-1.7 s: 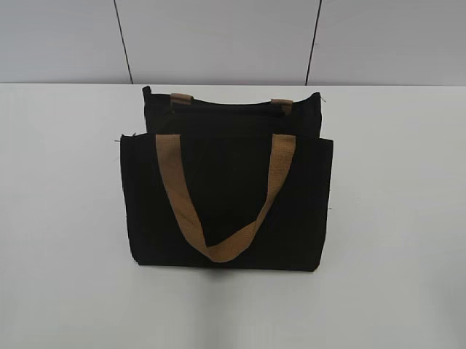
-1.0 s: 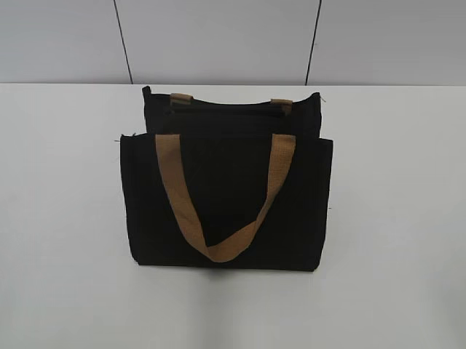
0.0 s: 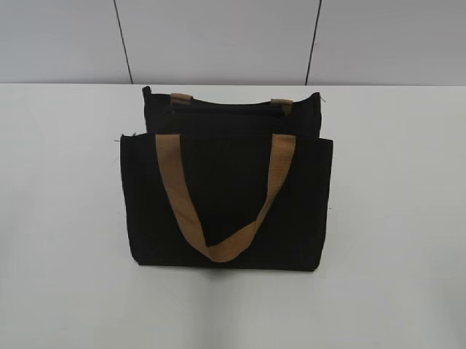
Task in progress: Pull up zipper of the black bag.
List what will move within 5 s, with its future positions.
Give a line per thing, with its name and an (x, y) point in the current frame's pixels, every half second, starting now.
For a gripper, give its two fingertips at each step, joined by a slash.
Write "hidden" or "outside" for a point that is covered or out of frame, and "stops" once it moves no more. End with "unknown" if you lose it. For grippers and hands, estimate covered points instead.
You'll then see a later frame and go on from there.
silver zipper pull with ring: hidden hidden hidden hidden hidden hidden (130, 117) (141, 111) (141, 109) (145, 102) (146, 96)
robot's left gripper: outside outside (52, 130)/(72, 138) (112, 182)/(121, 197) (148, 175)/(154, 188) (172, 173)/(173, 175) (135, 144)/(135, 145) (85, 79)/(86, 80) (87, 65)/(88, 66) (102, 40)/(103, 41) (99, 34)/(100, 34)
robot's right gripper: outside outside outside outside outside outside outside outside outside outside (327, 88)/(376, 78)

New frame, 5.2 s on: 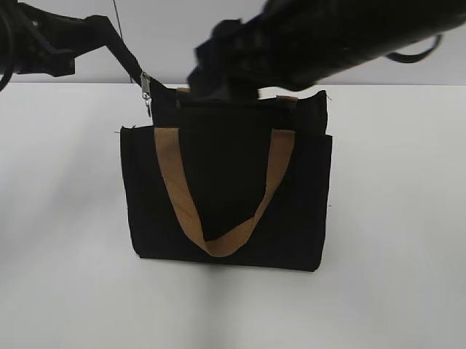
silver zipper pull with ring: (146, 94) hidden hidden hidden hidden hidden (172, 97) (220, 107) (268, 120) (303, 118) (289, 122)
robot's left gripper: (100, 32)/(101, 33) (101, 31)/(102, 32) (104, 29)/(105, 30) (105, 28)/(106, 29) (102, 83)/(103, 84) (82, 108)/(83, 109) (81, 120)/(82, 120) (78, 118)/(79, 118) (70, 115)/(71, 115) (73, 116)/(74, 116) (61, 112)/(94, 124)
robot's right gripper: (201, 89)/(240, 80) (131, 106)/(156, 102) (135, 110)/(149, 108) (143, 112)/(143, 112) (150, 111)/(150, 111) (161, 109)/(161, 109) (193, 98)/(193, 98) (248, 114)/(248, 114) (296, 132)/(296, 132) (336, 123)/(336, 123) (306, 133)/(346, 103)

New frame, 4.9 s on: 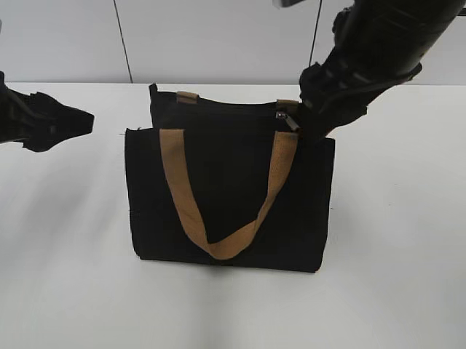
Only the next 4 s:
robot's left gripper: (61, 112)/(91, 122) (76, 91)/(112, 104) (18, 141)/(62, 156) outside outside stops
robot's right gripper: (311, 138)/(347, 111) (333, 96)/(376, 65) (384, 177)/(425, 138) outside outside stops

